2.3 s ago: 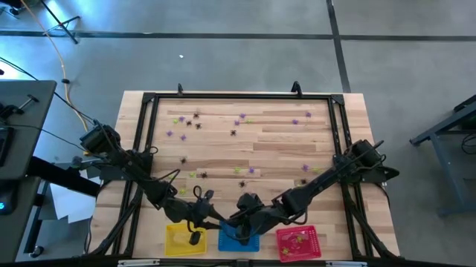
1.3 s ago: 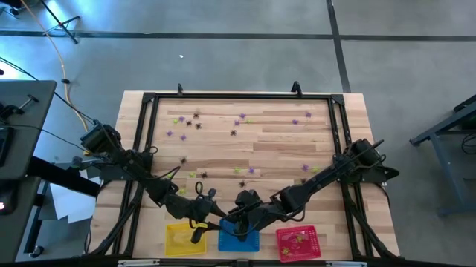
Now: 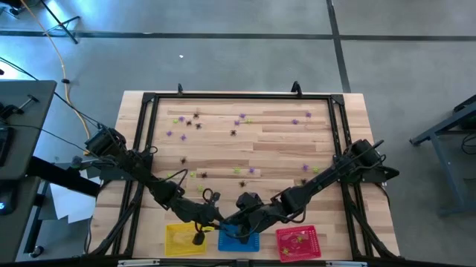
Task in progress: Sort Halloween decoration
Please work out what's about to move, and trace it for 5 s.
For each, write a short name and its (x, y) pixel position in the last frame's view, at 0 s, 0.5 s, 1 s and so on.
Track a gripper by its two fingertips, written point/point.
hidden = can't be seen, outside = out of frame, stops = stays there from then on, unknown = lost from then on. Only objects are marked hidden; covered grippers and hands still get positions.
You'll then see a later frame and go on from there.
purple toy spider: (306, 168) (306, 168) (306, 168) hidden hidden hidden hidden hidden hidden hidden (268, 177)
robot's left gripper: (228, 226)/(227, 230) (223, 219)/(223, 219) (202, 187)/(202, 187) (180, 172)/(180, 172) (174, 172)/(174, 172) (173, 172)/(173, 173) (175, 169)/(175, 169) stops
robot's right gripper: (230, 221)/(231, 218) (242, 211)/(242, 211) (279, 195)/(279, 195) (298, 185)/(298, 185) (305, 179)/(305, 179) (304, 173)/(310, 169) (303, 168)/(310, 163) (302, 170)/(308, 166) (306, 168)/(307, 167) (299, 168)/(299, 168) (262, 183)/(262, 183)

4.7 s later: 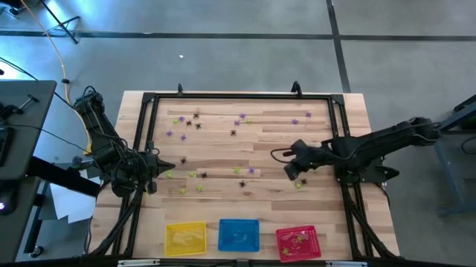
robot's left gripper: (175, 166)/(175, 166) (175, 166)/(175, 166) (176, 174)/(176, 174) (174, 178)/(174, 178) stops
robot's right gripper: (285, 168)/(285, 168) (250, 206)/(250, 206) (238, 233)/(238, 233) (239, 237)/(241, 233) (254, 218)/(257, 213) (308, 180)/(313, 176) (313, 177)/(318, 174) (313, 171)/(318, 169) (314, 171)/(315, 171) (301, 177)/(301, 177) (279, 226)/(279, 226)

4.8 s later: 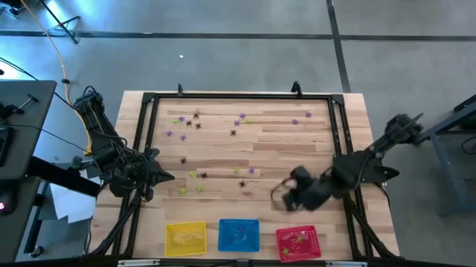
robot's right gripper: (286, 199)/(286, 199) (287, 254)/(287, 254) (295, 240)/(295, 240) (292, 241)/(296, 238) (297, 228)/(302, 223) (299, 194)/(303, 189) (299, 187)/(304, 183) (297, 188)/(301, 185) (298, 188)/(299, 187) (298, 189)/(298, 189) (284, 209)/(284, 209)

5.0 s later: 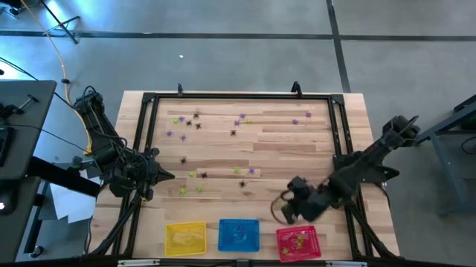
robot's right gripper: (284, 209)/(284, 209) (287, 254)/(287, 254) (295, 244)/(295, 244) (295, 244)/(296, 243) (295, 247)/(299, 243) (298, 210)/(302, 205) (260, 178)/(263, 174) (252, 171)/(255, 168) (249, 171)/(251, 168) (251, 174)/(251, 173) (247, 177)/(247, 177)

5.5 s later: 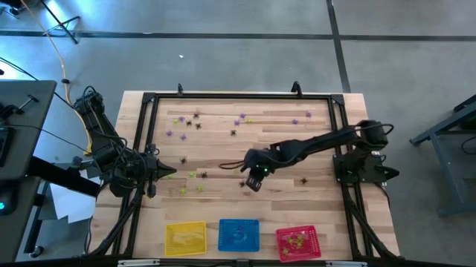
robot's left gripper: (177, 171)/(177, 171) (176, 171)/(176, 171) (176, 171)/(176, 171) (176, 172)/(176, 172) (176, 173)/(176, 173) (176, 174)/(176, 174) (176, 174)/(176, 174) (175, 176)/(175, 176) (180, 189)/(180, 189) (195, 182)/(195, 182) (188, 175)/(188, 181)
robot's right gripper: (250, 176)/(251, 175) (251, 180)/(254, 174) (254, 179)/(257, 174) (257, 176)/(257, 175) (254, 172)/(254, 172) (251, 181)/(251, 181) (245, 229)/(245, 229) (245, 236)/(246, 235) (243, 234)/(246, 230) (260, 225)/(263, 220) (273, 215)/(276, 211)

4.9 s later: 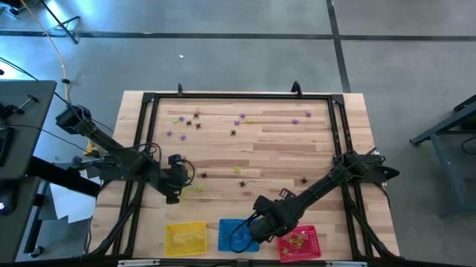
green toy spider: (193, 174) (193, 174) hidden hidden hidden hidden (232, 195) (235, 194) (237, 193) (237, 194) (234, 196)
robot's left gripper: (190, 179)/(190, 183) (189, 170)/(189, 178) (191, 170)/(191, 178) (189, 176)/(189, 177) (191, 178)/(191, 178) (214, 187)/(214, 187) (235, 195)/(235, 195) stops
robot's right gripper: (273, 216)/(275, 212) (273, 213)/(276, 209) (273, 213)/(276, 209) (275, 213)/(277, 209) (285, 209)/(287, 205) (285, 205)/(289, 201) (262, 200)/(265, 196) (245, 195)/(249, 190) (237, 195)/(240, 190) (235, 193)/(236, 192) (234, 197)/(234, 197)

